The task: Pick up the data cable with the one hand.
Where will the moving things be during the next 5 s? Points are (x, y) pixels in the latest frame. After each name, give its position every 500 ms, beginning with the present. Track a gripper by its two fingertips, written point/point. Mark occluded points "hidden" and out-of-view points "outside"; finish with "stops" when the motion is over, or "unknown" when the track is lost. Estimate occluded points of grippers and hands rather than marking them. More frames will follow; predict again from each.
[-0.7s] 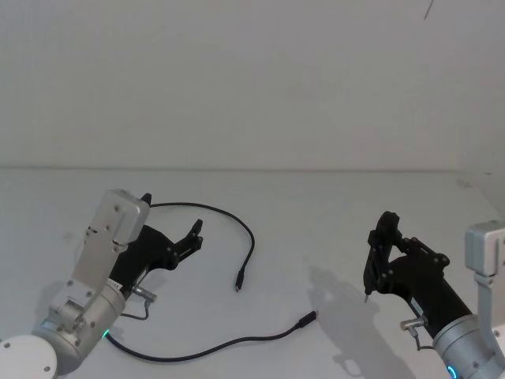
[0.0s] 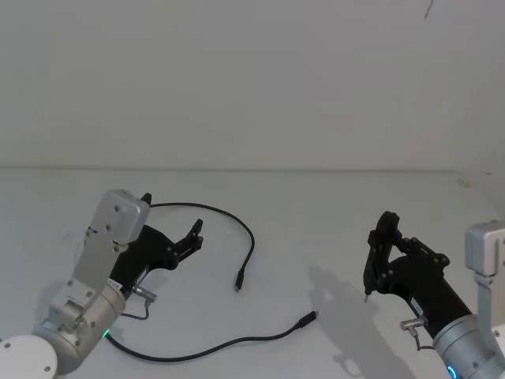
robot's left gripper: (151, 193)/(201, 220) (152, 193)/(201, 220) (153, 193)/(202, 220) (173, 202)/(218, 235) (198, 225)/(237, 266) (217, 260)/(248, 305) (227, 288)/(256, 330) (231, 306)/(259, 347) (232, 318)/(258, 354) (238, 329)/(251, 347) (240, 337)/(242, 340)

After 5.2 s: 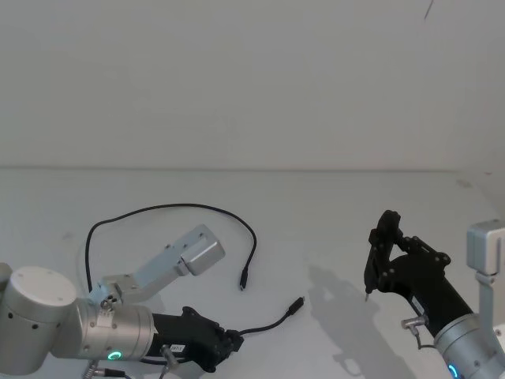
black data cable: (185, 282) (188, 276) (190, 272) stops
black test pen: (380, 251) (384, 221) (383, 200) (371, 203) (362, 209) (359, 212) (360, 210) (360, 209) (358, 209) (353, 209) (350, 209)
robot's left gripper: (240, 337)/(242, 339) (244, 321)/(246, 324) (246, 305)/(248, 308) (247, 300)/(249, 303) stops
robot's right gripper: (376, 229)/(391, 225) (384, 199)/(399, 196) (385, 171)/(401, 169) (373, 174)/(387, 172) (361, 185)/(375, 184) (361, 187)/(375, 186) (361, 188)/(375, 186) (361, 189)/(375, 187) (359, 188)/(373, 186) (354, 186)/(367, 184) (350, 186)/(364, 183)

